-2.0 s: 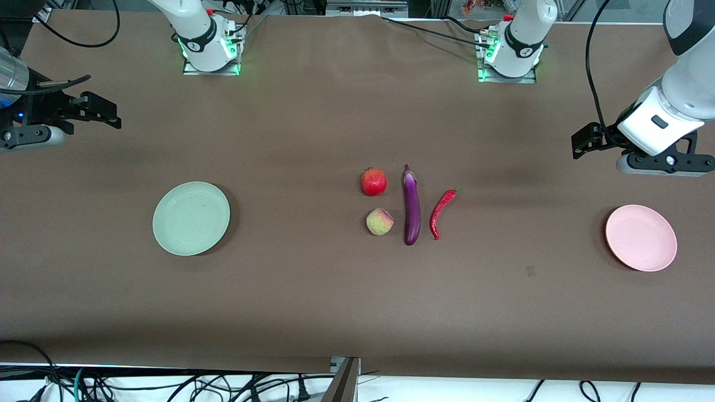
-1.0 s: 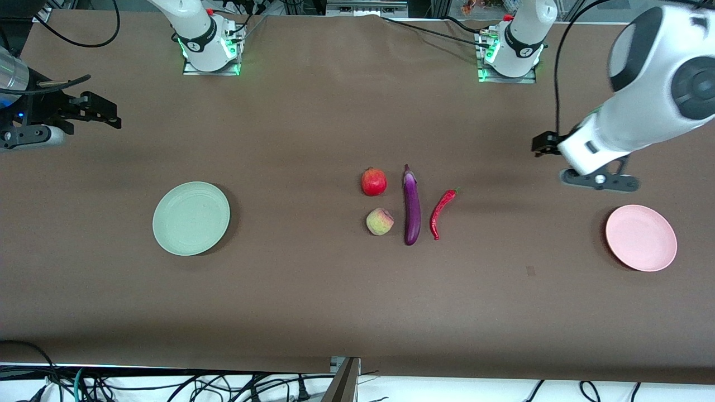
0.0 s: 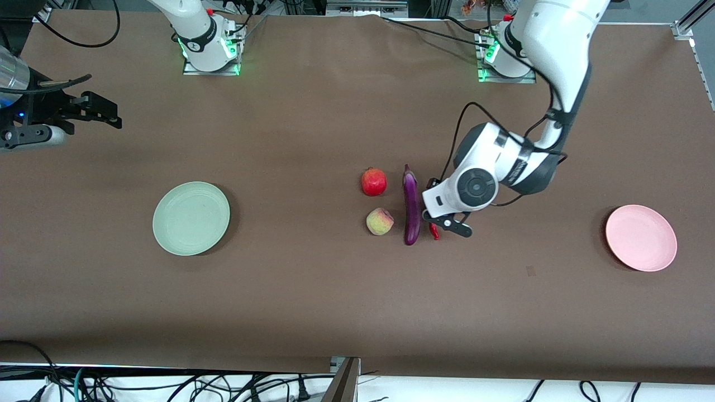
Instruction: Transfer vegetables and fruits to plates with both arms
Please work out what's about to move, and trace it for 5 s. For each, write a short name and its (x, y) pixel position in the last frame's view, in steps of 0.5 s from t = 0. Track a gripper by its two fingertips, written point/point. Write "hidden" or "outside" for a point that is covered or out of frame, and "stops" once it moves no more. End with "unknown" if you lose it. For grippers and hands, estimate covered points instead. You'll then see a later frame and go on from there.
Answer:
red chili pepper: (440, 213) (440, 213) hidden (477, 216) (549, 229) (629, 244) (636, 245) (631, 241) stops
robot's left gripper: (437, 189)/(465, 201) (426, 194)/(452, 206) (433, 199)/(443, 203) (470, 207)/(476, 209) (574, 220)/(581, 222) (633, 232)/(640, 235) (639, 236)/(645, 239) (629, 233)/(635, 236) (615, 226)/(639, 240) (596, 213)/(625, 232) (553, 210)/(583, 228)
robot's right gripper: (75, 130)/(119, 125) (75, 130)/(119, 125) (76, 130)/(119, 125) (76, 130)/(119, 125) (78, 132)/(121, 127) (152, 161)/(192, 161) (270, 202)/(304, 207) (339, 194)/(369, 203) (361, 177)/(389, 185) (356, 181)/(384, 189) (359, 182)/(383, 189)

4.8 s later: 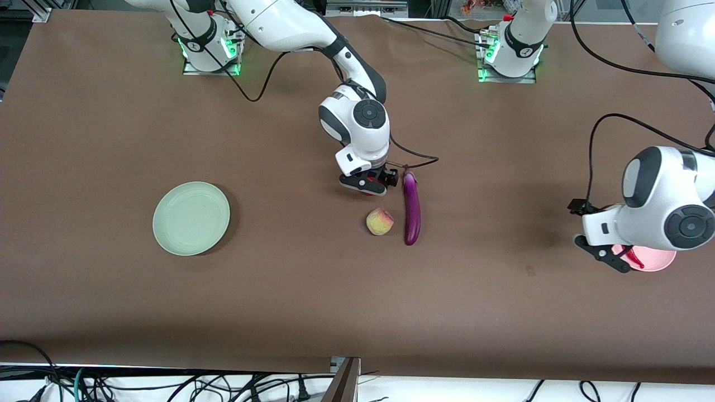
red pomegranate: (374, 181) (351, 185) (267, 202) (208, 213) (201, 212) (194, 211) stops
purple eggplant: (411, 207) (411, 207) (411, 207) (419, 207) (443, 207) (466, 207) (514, 210) (581, 217) (648, 224) (654, 231) (654, 233)
robot's left gripper: (575, 210)/(606, 229) (509, 203)/(538, 220) (416, 196)/(445, 206) (397, 197)/(425, 204) (404, 203)/(425, 208) (440, 201)/(453, 202) (535, 206)/(548, 207) (623, 215)/(637, 218) (656, 224)/(669, 230) (638, 223)/(664, 235) (644, 222)/(682, 241)
robot's right gripper: (359, 180)/(385, 188) (335, 187)/(360, 193) (235, 198)/(265, 201) (181, 213)/(208, 212) (172, 212)/(201, 211) (187, 209)/(217, 211) (272, 195)/(299, 209) (353, 190)/(372, 211) (365, 196)/(382, 217) (367, 202)/(383, 222) (366, 208)/(382, 229)

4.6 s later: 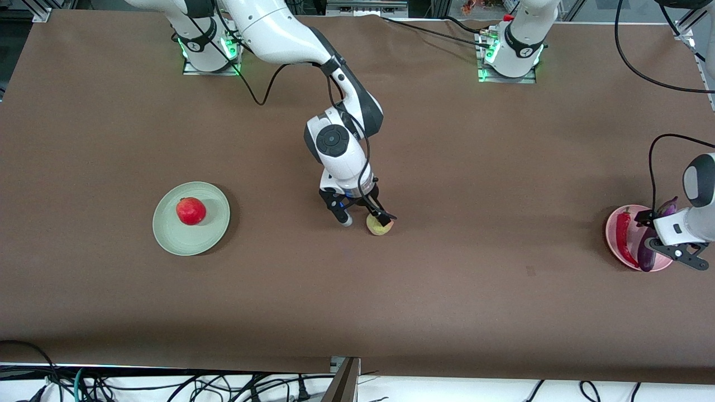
yellow-pink peach: (380, 221) (377, 221) (375, 221) (369, 221) (303, 221) (227, 219) (203, 218) (202, 219) (212, 220) stops
robot's left gripper: (640, 224)/(673, 239) (639, 213)/(679, 234) (594, 191)/(636, 209) (551, 188)/(595, 195) (560, 197)/(606, 198) (574, 201)/(614, 198) (577, 167)/(618, 164) (587, 163)/(629, 163) stops
robot's right gripper: (367, 202)/(384, 223) (367, 210)/(383, 231) (370, 211)/(385, 230) (362, 213)/(376, 229) (291, 214)/(312, 227) (206, 217)/(230, 220) (188, 216)/(212, 217) (187, 217)/(209, 218) (184, 218)/(213, 219) (167, 197)/(202, 199) (126, 152)/(166, 152)

